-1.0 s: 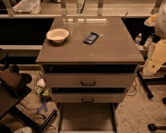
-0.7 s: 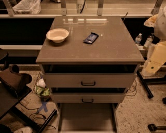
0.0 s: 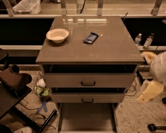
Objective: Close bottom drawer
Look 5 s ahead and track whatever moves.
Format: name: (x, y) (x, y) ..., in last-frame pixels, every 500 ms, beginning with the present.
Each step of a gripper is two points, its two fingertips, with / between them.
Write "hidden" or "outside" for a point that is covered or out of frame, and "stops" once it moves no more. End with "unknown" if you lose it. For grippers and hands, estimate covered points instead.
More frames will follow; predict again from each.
white robot gripper with tan fingers: (141, 54)/(137, 101) (133, 76)/(128, 117) (128, 91)/(119, 126) (129, 89)/(118, 122) (130, 96)/(121, 128) (131, 108)/(124, 132) outside outside outside outside outside

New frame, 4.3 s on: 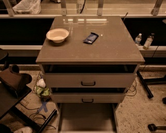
grey drawer with black handle: (87, 121) (87, 121) (87, 121) (87, 121) (87, 121) (87, 121) (87, 120) (87, 119) (87, 117) (87, 115) (87, 115)
white robot gripper with tan fingers: outside outside outside outside outside outside outside outside (93, 132)/(93, 132) (92, 130)/(92, 132) (91, 128)/(90, 132)

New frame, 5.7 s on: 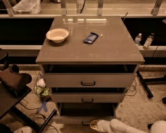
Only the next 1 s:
grey drawer with black handle: (87, 112) (87, 110) (87, 107)
white robot gripper with tan fingers: (91, 122)/(90, 126) (91, 117)/(90, 120) (91, 111)/(91, 115)

